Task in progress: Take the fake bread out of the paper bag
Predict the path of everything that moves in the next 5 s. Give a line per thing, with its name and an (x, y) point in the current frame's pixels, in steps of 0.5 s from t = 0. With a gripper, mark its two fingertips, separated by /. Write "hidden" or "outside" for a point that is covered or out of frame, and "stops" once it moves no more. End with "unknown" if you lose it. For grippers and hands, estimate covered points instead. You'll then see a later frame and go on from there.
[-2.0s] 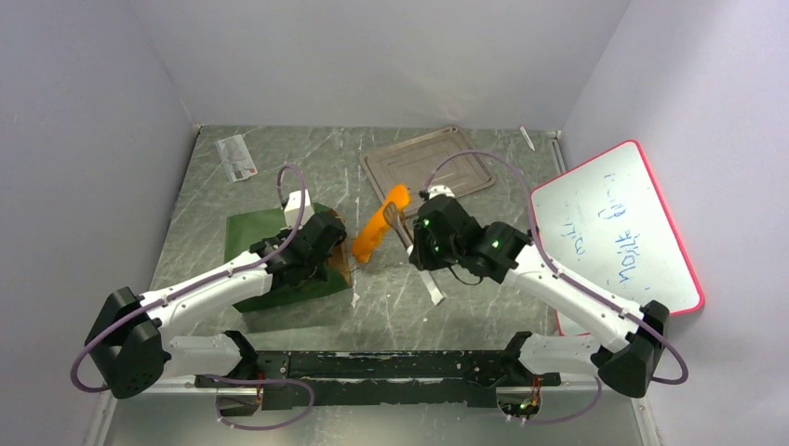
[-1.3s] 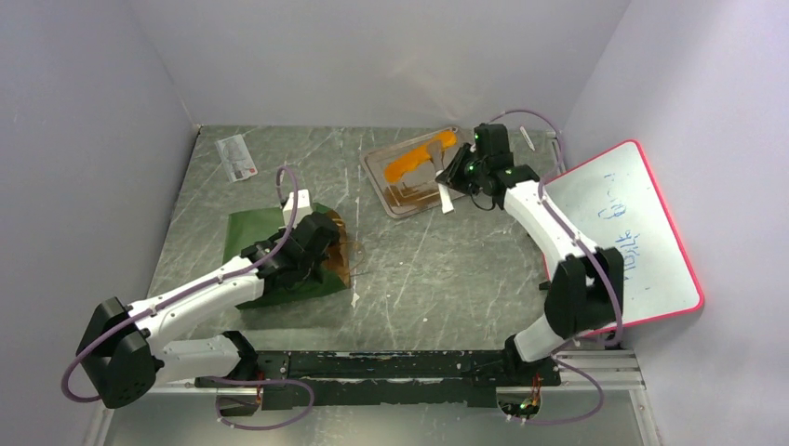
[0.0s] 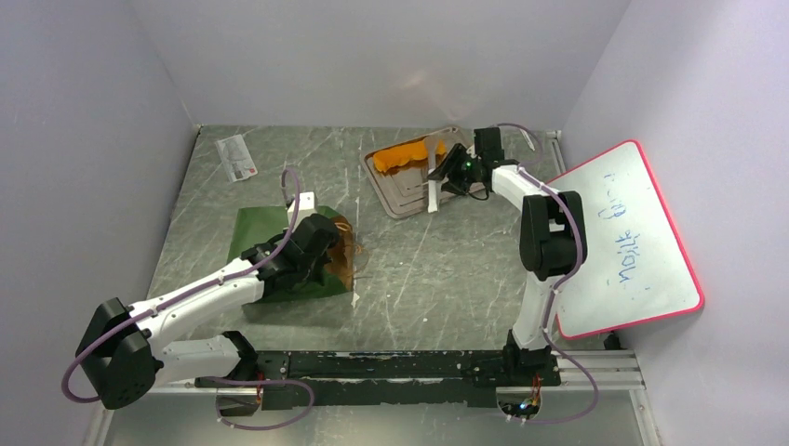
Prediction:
green paper bag: (292, 254) (292, 254) (294, 253) (297, 253) (299, 252) (301, 250) (303, 249) (304, 249) (307, 248) stops
metal tongs with white handle: (433, 174) (438, 186) (439, 206) (433, 230) (419, 260) (402, 268) (392, 272) (386, 274) (381, 269) stops
robot's left gripper: (319, 247)/(323, 247) (319, 247)/(323, 247) (320, 248)/(324, 247) (324, 252)/(328, 252) (325, 250)/(329, 250) (329, 245)/(333, 245) (329, 245)/(333, 245) (329, 245)/(333, 245) (333, 247)/(337, 247) stops
robot's right gripper: (430, 177)/(441, 187) (437, 186)/(447, 194) (446, 198)/(456, 204) (426, 231)/(436, 234) (420, 261)/(428, 263) (406, 272)/(414, 274) (397, 272)/(402, 274) (393, 277)/(403, 279) (386, 272)/(396, 275) (379, 266)/(388, 269) (377, 267)/(380, 268)

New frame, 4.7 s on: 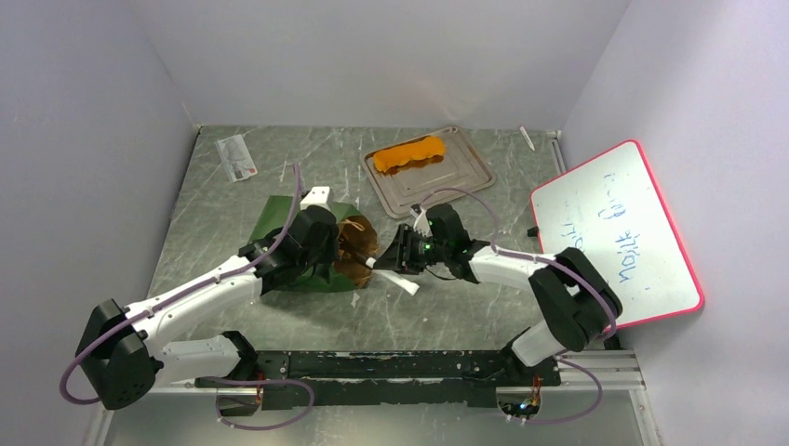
green paper bag: (311, 246) (308, 245) (305, 245) (295, 247) (289, 247) (284, 248) stops
metal tongs with white handle: (374, 265) (380, 266) (397, 267) (418, 245) (439, 212) (459, 182) (466, 175) (468, 176) (466, 181) stops
fake croissant: hidden (341, 239) (354, 245) (379, 221) (412, 187) (443, 155) (450, 151) (451, 155) (457, 159) stops
robot's left gripper: (337, 244)/(340, 244) (334, 243)/(338, 243) (327, 240)/(330, 239) (316, 249)/(320, 247) (308, 245)/(312, 243) (309, 246)/(312, 245) (310, 247)/(314, 246) (310, 250)/(314, 248) stops
robot's right gripper: (375, 266)/(383, 269) (384, 267)/(386, 268) (400, 269)/(403, 270) (424, 255)/(427, 256) (449, 213)/(453, 215) (462, 185)/(465, 187) (466, 175)/(469, 178) (469, 178)/(474, 184) (466, 182)/(475, 191) (466, 185)/(473, 195) (465, 189)/(472, 200)

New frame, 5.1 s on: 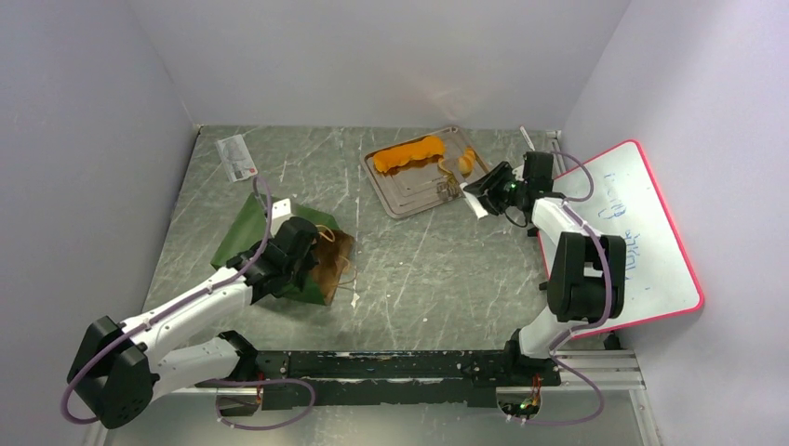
metal tongs with white handle: (465, 187) (465, 191) (461, 199) (429, 231) (406, 267) (390, 289) (373, 290) (359, 282) (350, 274) (343, 272) (337, 271)
robot's right gripper: (466, 189)/(473, 200) (469, 193)/(476, 203) (466, 199)/(473, 209) (424, 230)/(432, 234) (412, 267)/(419, 269) (396, 293)/(403, 294) (379, 289)/(386, 292) (364, 279)/(371, 284) (354, 272)/(362, 278) (349, 271)/(357, 277) (341, 269)/(351, 276)

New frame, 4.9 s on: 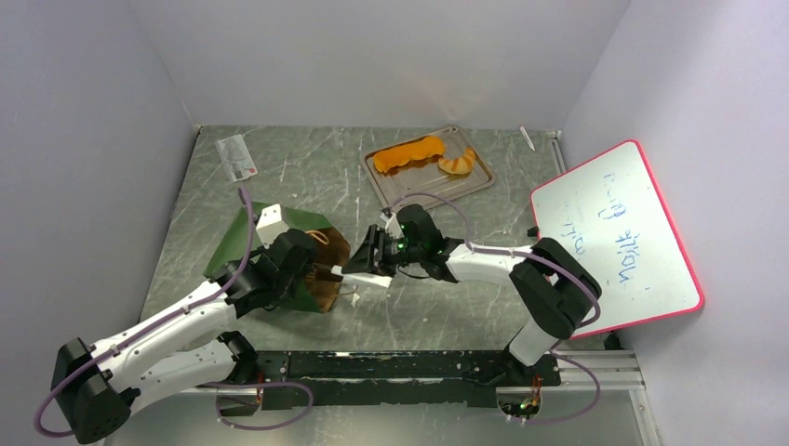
metal tongs with white handle: (338, 271) (334, 270) (341, 266) (349, 263) (356, 260) (363, 256) (370, 253) (378, 249) (385, 246) (392, 243) (397, 240)
robot's left gripper: (302, 257)/(306, 256) (304, 258)/(308, 256) (303, 254)/(307, 252) (299, 254)/(303, 252) (292, 253)/(295, 251) (282, 235)/(285, 233) (290, 228)/(294, 227) (303, 242)/(306, 242) (302, 245)/(306, 245) (305, 250)/(309, 250) (307, 251)/(311, 251)
robot's right gripper: (343, 270)/(352, 277) (341, 271)/(343, 272) (350, 275)/(353, 276) (381, 267)/(384, 268) (412, 246)/(416, 247) (424, 212)/(428, 214) (412, 204)/(416, 206) (414, 197)/(427, 206) (420, 209)/(434, 217) (407, 235)/(424, 238) (398, 242)/(423, 242)

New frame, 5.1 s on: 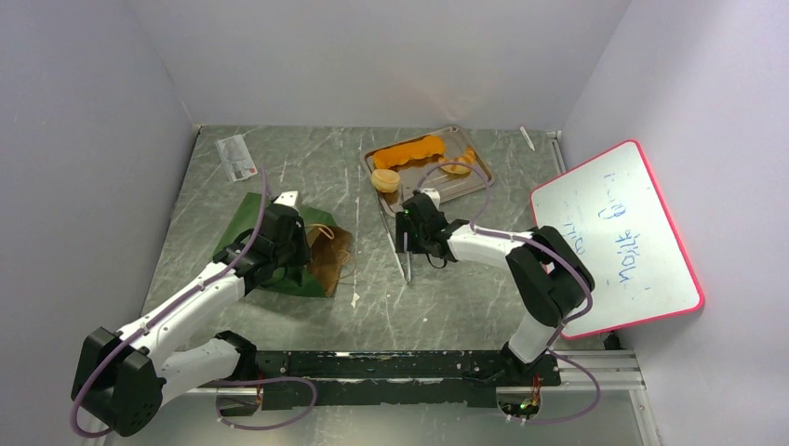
metal tongs with white handle: (397, 240) (397, 240) (397, 240) (399, 240) (400, 240) (401, 240) (404, 246) (412, 257) (416, 257) (411, 253) (385, 278)
robot's right gripper: (399, 244)/(424, 244) (392, 241)/(419, 239) (389, 245)/(415, 242) (391, 243)/(411, 240) (397, 253)/(415, 251) (390, 241)/(411, 239) (395, 244)/(412, 242) (408, 263)/(421, 261) (409, 258)/(421, 256) (407, 259)/(416, 256) (378, 290)/(385, 285)

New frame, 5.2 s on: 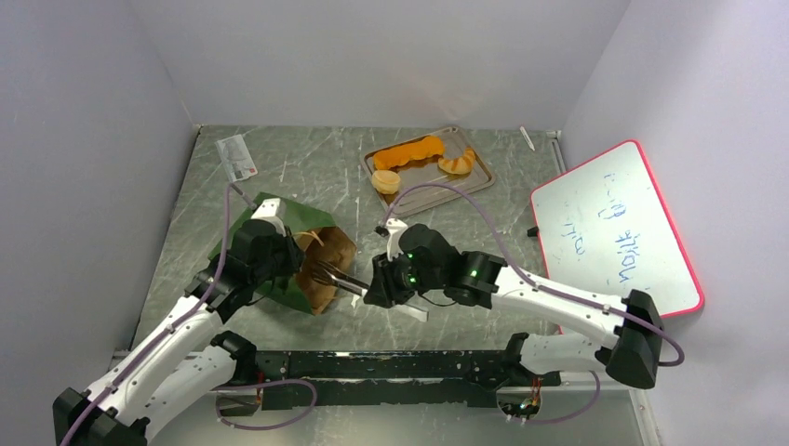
metal tongs with white handle: (369, 293) (349, 275) (335, 271) (336, 281) (337, 286) (332, 289) (322, 282) (327, 285) (343, 287) (367, 281) (398, 250)
oval orange loaf: hidden hidden hidden hidden hidden hidden hidden hidden (322, 280) (334, 273) (365, 239)
robot's right gripper: (366, 298)/(373, 293) (345, 291)/(352, 289) (329, 275)/(337, 273) (331, 284)/(342, 285) (331, 288)/(341, 289) (329, 291)/(340, 294) (318, 287)/(329, 290) (319, 290)/(322, 290) (344, 291)/(349, 292) (363, 289)/(368, 290) (394, 257)/(400, 259)

